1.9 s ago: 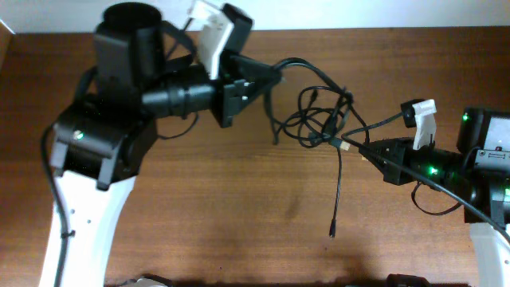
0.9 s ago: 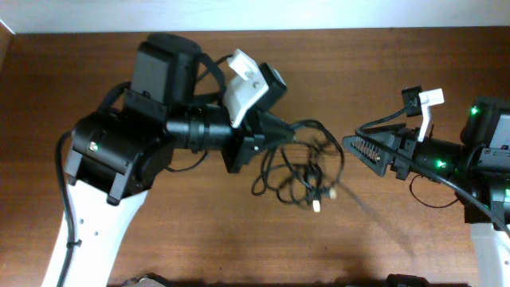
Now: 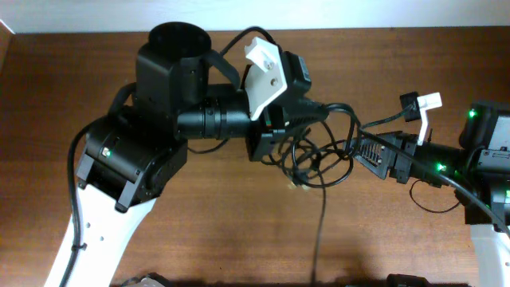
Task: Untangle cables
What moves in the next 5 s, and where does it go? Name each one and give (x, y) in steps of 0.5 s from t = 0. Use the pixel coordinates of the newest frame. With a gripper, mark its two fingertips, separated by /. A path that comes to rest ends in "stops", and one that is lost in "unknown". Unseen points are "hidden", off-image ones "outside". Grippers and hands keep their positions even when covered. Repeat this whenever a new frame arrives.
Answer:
thick black cable: (323, 140) (323, 100) (314, 114) (311, 120) (304, 117) (282, 111) (300, 105) (329, 109) (334, 113) (288, 98) (243, 84)
medium black cable: (314, 171) (311, 140) (310, 151) (319, 148) (321, 151) (292, 148) (307, 146) (332, 147) (335, 147) (327, 147) (319, 147)
thin black cable: (307, 162) (309, 124) (306, 138) (309, 141) (303, 149) (279, 144) (297, 139) (323, 142) (330, 148) (326, 164) (323, 179)
robot's left gripper: (326, 112)/(326, 112) (323, 74)/(323, 74) (318, 86)/(318, 86) (321, 101)/(321, 101) (282, 103)/(282, 103) (278, 94)/(278, 94) (303, 82)/(303, 82) (342, 104)/(342, 104) (331, 97)/(331, 97) (291, 82)/(291, 82) (214, 54)/(214, 54)
robot's right gripper: (344, 146)/(352, 142) (341, 150)/(347, 147) (331, 146)/(340, 141) (339, 133)/(339, 133) (337, 101)/(337, 101) (351, 108)/(361, 108) (341, 123)/(357, 117) (337, 121)/(352, 115) (362, 133)/(390, 141) (401, 138)/(416, 146) (418, 144)/(433, 154)

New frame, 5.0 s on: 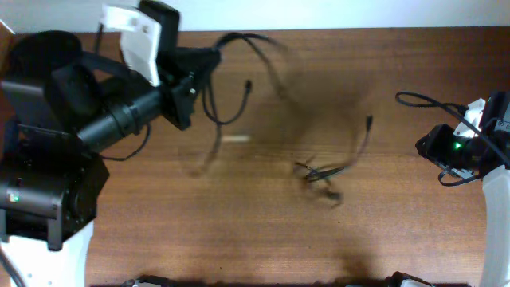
thick black cable: (243, 84) (227, 88) (209, 80) (209, 131) (209, 145) (209, 145) (211, 146) (284, 147) (320, 146) (314, 143) (320, 130)
medium black cable: (319, 147) (239, 155) (237, 155) (236, 155) (235, 155) (235, 155) (234, 155) (301, 169) (329, 183) (326, 187) (325, 185)
thin black cable: (323, 179) (223, 179) (223, 179) (220, 181) (219, 182) (219, 182) (220, 182) (298, 189) (327, 199) (322, 202) (322, 199)
robot's left gripper: (214, 54)/(214, 54) (197, 54)/(197, 54) (177, 44)/(181, 45) (146, 62)/(196, 61) (165, 145)/(209, 146) (204, 152)/(223, 180) (218, 171)/(218, 171) (282, 101)/(282, 101) (334, 129)/(334, 129) (332, 128)/(332, 128) (319, 89)/(319, 89)
robot's right gripper: (418, 144)/(433, 154) (389, 137)/(408, 143) (379, 139)/(395, 142) (378, 140)/(394, 142) (378, 140)/(394, 142) (377, 139)/(395, 141) (377, 139)/(395, 141) (336, 148)/(350, 141) (326, 142)/(346, 135) (329, 139)/(351, 133) (320, 137)/(329, 126)

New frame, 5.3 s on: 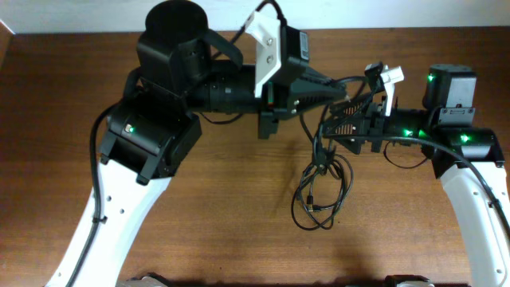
thick black cable: (331, 118) (292, 102) (255, 89) (255, 92) (261, 96) (260, 94) (240, 88) (219, 87) (229, 102) (170, 114) (84, 124)
medium black cable: (324, 182) (314, 169) (303, 159) (300, 163) (300, 169) (301, 181) (296, 188) (284, 190) (275, 190) stops
thin black cable: (321, 198) (325, 192) (326, 187) (323, 187) (321, 190) (319, 200) (320, 207) stops
robot's left gripper: (343, 93)/(343, 93) (332, 65)/(332, 65) (238, 33)/(238, 33) (240, 33)/(240, 33) (252, 41)/(252, 41) (256, 43)/(256, 43) (200, 35)/(200, 35) (221, 7)/(221, 7) (215, 27)/(215, 27) (127, 23)/(127, 23) (6, 37)/(6, 37)
robot's right gripper: (320, 126)/(330, 109) (321, 121)/(337, 110) (327, 120)/(346, 112) (323, 124)/(334, 109) (309, 151)/(306, 119) (296, 142)/(296, 142) (354, 112)/(354, 112) (367, 115)/(376, 104) (365, 118)/(376, 109) (365, 119)/(377, 112) (365, 120)/(378, 113)

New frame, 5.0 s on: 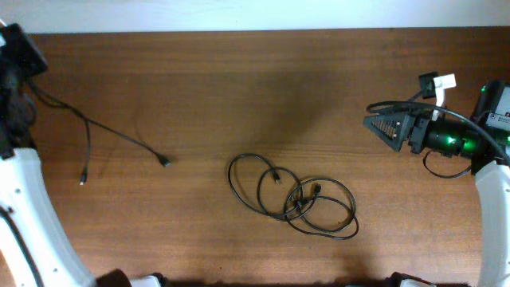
thick black cable: (84, 124) (45, 148) (37, 161) (57, 163) (78, 169) stops
medium black cable: (275, 190) (275, 190) (275, 190) (275, 190) (275, 190) (275, 190) (275, 190) (276, 191) (281, 182) (300, 133) (320, 84)
thin black cable: (321, 209) (321, 209) (321, 209) (321, 209) (321, 209) (321, 209) (321, 209) (321, 209) (321, 206) (319, 191) (317, 177)
robot's left gripper: (6, 37)/(6, 37) outside outside (12, 129)/(47, 102) (86, 105)/(126, 93) (199, 127)/(233, 141) (234, 186)/(271, 183) (229, 210)/(264, 200) (238, 213)/(255, 206) (252, 203)/(252, 203) (290, 61)/(290, 61)
robot's right gripper: (365, 120)/(378, 113) (365, 120)/(378, 114) (365, 121)/(378, 115) (365, 121)/(378, 115) (365, 121)/(378, 115) (369, 125)/(390, 123) (375, 133)/(406, 134) (375, 135)/(406, 135) stops

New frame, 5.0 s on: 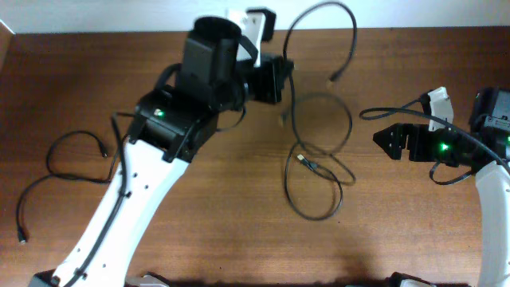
medium black cable: (320, 84) (311, 85) (301, 87) (294, 95) (291, 112) (259, 98) (219, 77) (184, 60) (165, 62) (147, 64) (134, 64)
thin black cable: (317, 177) (312, 170) (306, 164) (310, 159) (329, 159) (334, 159) stops
robot's left gripper: (290, 61)/(290, 61) outside outside outside outside outside outside outside outside (99, 22)/(140, 18) (191, 63)/(227, 67)
robot's right gripper: (375, 137)/(407, 138) (366, 140)/(391, 132) (358, 138)/(378, 121) (312, 151)/(315, 143) (349, 147)/(356, 141) (353, 149)/(364, 144) (363, 148)/(375, 145) stops

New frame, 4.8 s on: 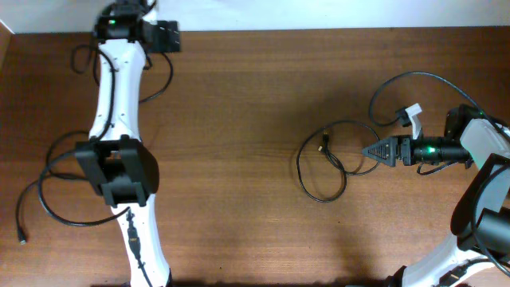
thin black cable: (335, 159) (335, 159) (338, 159) (341, 159) (338, 149) (285, 97) (222, 69) (210, 91) stops
robot's left gripper: (141, 39)/(179, 39) (249, 95)/(282, 104) (293, 141)/(331, 138) (311, 177)/(349, 166) (323, 179)/(323, 179) (265, 99)/(265, 99) (202, 67)/(202, 67) (185, 82)/(214, 59) (176, 96)/(213, 88) stops
robot's right gripper: (364, 151)/(377, 149) (364, 150)/(377, 147) (377, 144)/(390, 144) (383, 142)/(396, 144) (383, 143)/(396, 144) (383, 143)/(396, 145) (383, 143)/(396, 145) (383, 143)/(396, 145) (375, 145)/(392, 147) (363, 141)/(395, 138) (364, 141)/(397, 139)

